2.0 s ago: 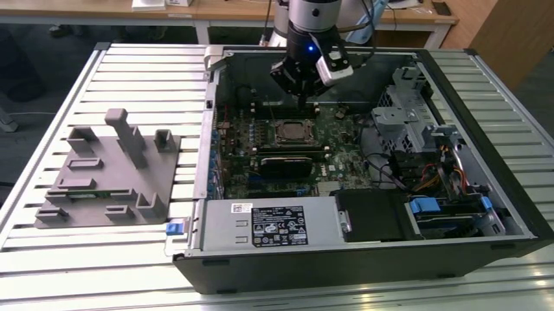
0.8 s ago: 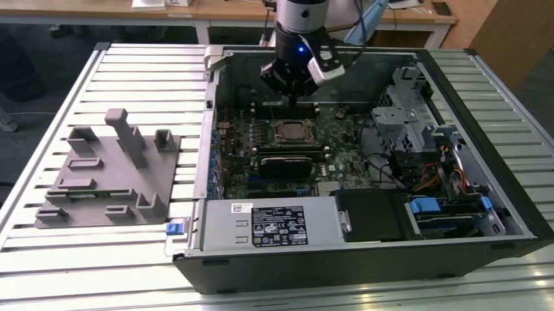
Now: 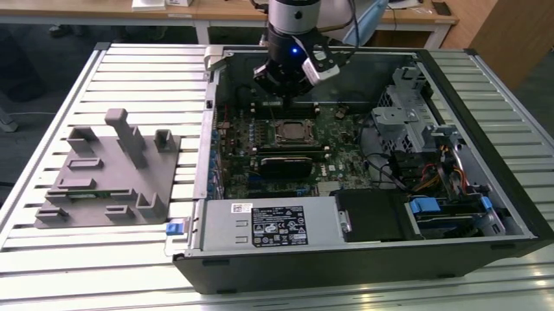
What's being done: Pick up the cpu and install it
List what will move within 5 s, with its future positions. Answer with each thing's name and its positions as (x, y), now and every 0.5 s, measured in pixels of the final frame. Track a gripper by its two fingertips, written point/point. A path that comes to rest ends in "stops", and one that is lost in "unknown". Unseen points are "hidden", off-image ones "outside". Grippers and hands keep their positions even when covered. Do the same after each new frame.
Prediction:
gripper: (285, 113)/(285, 113) (279, 114)/(279, 114) (274, 114)/(274, 114) (270, 114)/(269, 114) (266, 113)/(265, 113) (263, 111)/(263, 111) (261, 108)/(261, 108) (262, 107)/(261, 107) (265, 106)/(265, 106) (270, 106)/(270, 106) (275, 106)/(274, 106)

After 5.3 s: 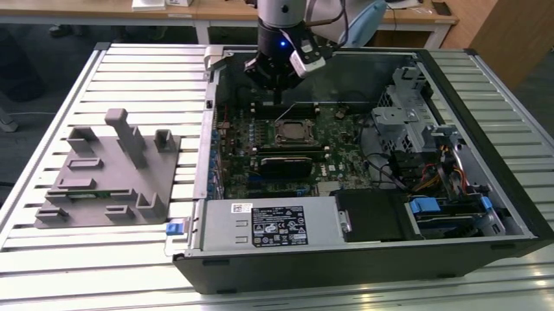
gripper: (277, 106)/(276, 106) (278, 106)/(278, 106) (280, 106)/(280, 106) (280, 105)/(280, 105) (282, 106)/(282, 106) (284, 107)/(284, 107) (286, 108)/(286, 108) (288, 108)/(288, 108) (290, 109)/(289, 109) stops

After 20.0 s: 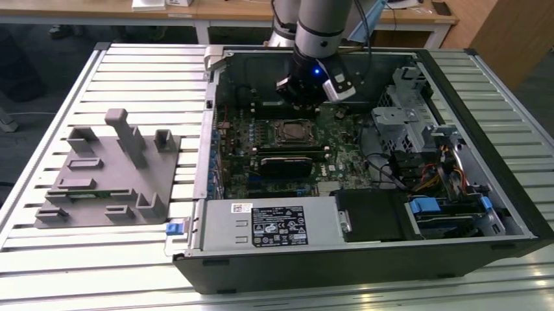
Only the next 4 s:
gripper: (300, 118)/(300, 118) (300, 119)/(300, 119) (300, 120)/(300, 120) (301, 121)/(300, 121) (301, 121)/(300, 121) (301, 118)/(301, 118) (302, 113)/(302, 113) (303, 107)/(303, 107) (303, 108)/(303, 108)

